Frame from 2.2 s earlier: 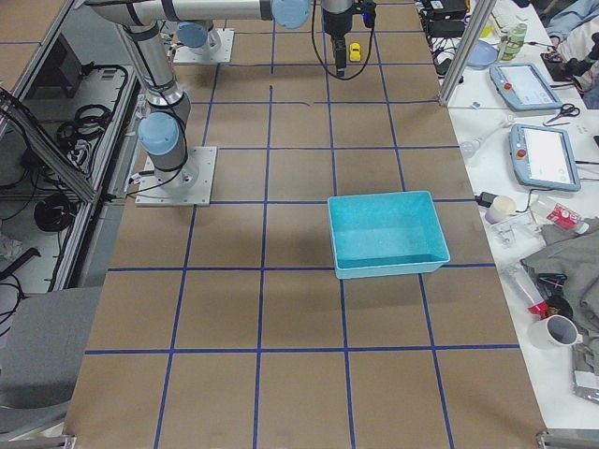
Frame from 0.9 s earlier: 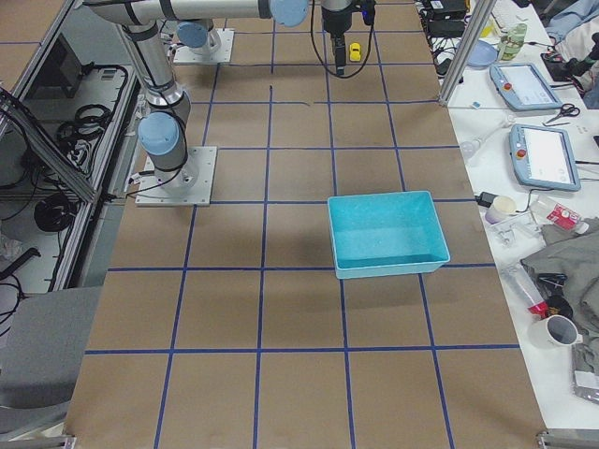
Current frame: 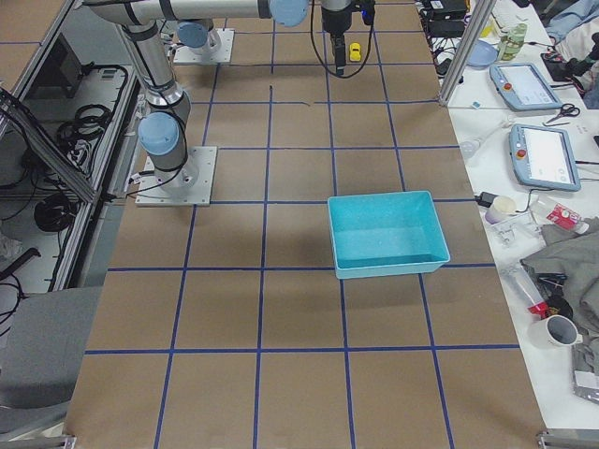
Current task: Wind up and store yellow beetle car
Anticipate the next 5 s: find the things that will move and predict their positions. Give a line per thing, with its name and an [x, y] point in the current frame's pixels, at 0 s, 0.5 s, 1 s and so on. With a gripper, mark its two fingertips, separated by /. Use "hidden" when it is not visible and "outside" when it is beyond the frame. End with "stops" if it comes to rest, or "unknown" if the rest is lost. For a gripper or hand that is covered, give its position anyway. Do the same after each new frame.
robot's left gripper: outside outside outside outside/[343, 2] [335, 8]/[352, 13] [339, 28]/[358, 30] [347, 40]/[366, 42] [345, 47]/[364, 49] [349, 50]/[361, 52] [357, 48]/[366, 49] [358, 61]/[368, 61]

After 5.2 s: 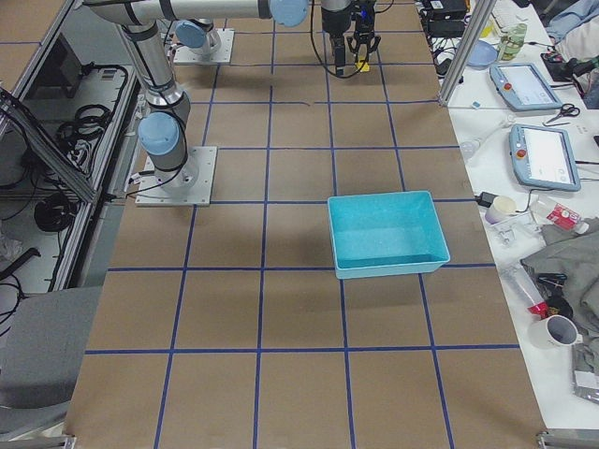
yellow beetle toy car: [361, 64] [360, 64] [359, 63] [359, 57] [359, 51] [358, 45] [356, 41] [355, 43] [355, 52] [358, 91] [361, 129]
robot's left gripper: [357, 64]/[367, 64] [356, 66]/[366, 66] [355, 64]/[365, 64] [357, 57]/[366, 57] [355, 52]/[364, 53] [354, 46]/[363, 47] [353, 39]/[361, 39] [352, 32]/[360, 32] [350, 27]/[368, 27] [351, 22]/[370, 23] [352, 9]/[369, 13]

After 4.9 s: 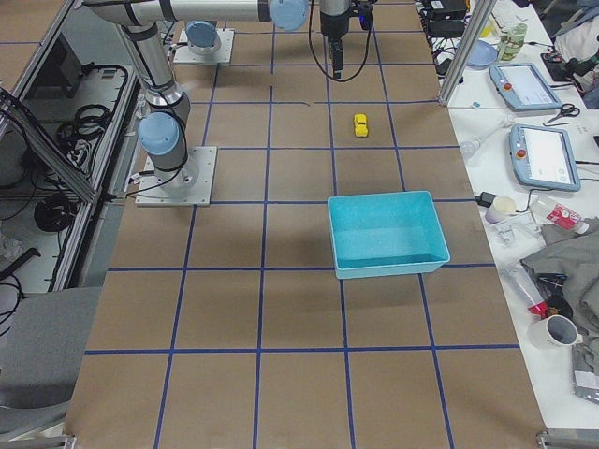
yellow beetle toy car: [360, 125] [363, 151] [365, 169] [365, 169] [365, 169] [365, 169] [365, 169] [366, 165] [368, 166] [374, 190] [380, 214]
robot's left gripper: [352, 13]/[370, 16] outside outside outside outside outside stops
robot's right gripper: [334, 60]/[337, 79] [334, 59]/[337, 77] [335, 61]/[344, 79] [347, 99]/[366, 114] [353, 139]/[378, 145] [356, 155]/[380, 155] [353, 163]/[375, 163] [357, 167]/[369, 168] [364, 156]/[376, 156] [372, 177]/[386, 178] [377, 218]/[390, 218]

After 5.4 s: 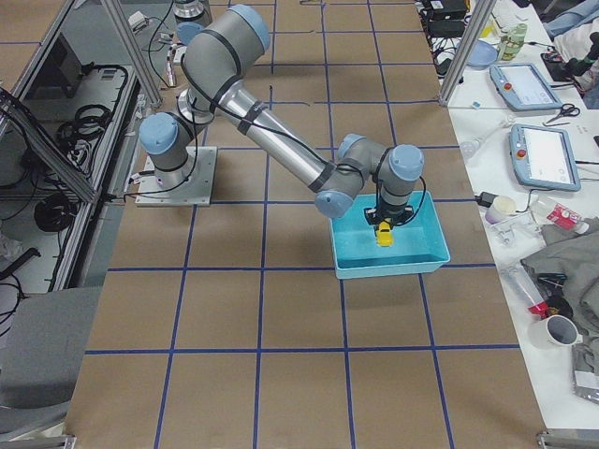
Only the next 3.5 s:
robot's right gripper: [376, 229]/[389, 228] [374, 231]/[386, 229] [366, 223]/[393, 221] [360, 163]/[387, 171] [359, 102]/[380, 116] [352, 77]/[358, 94] [352, 73]/[350, 91] [352, 69]/[353, 88]

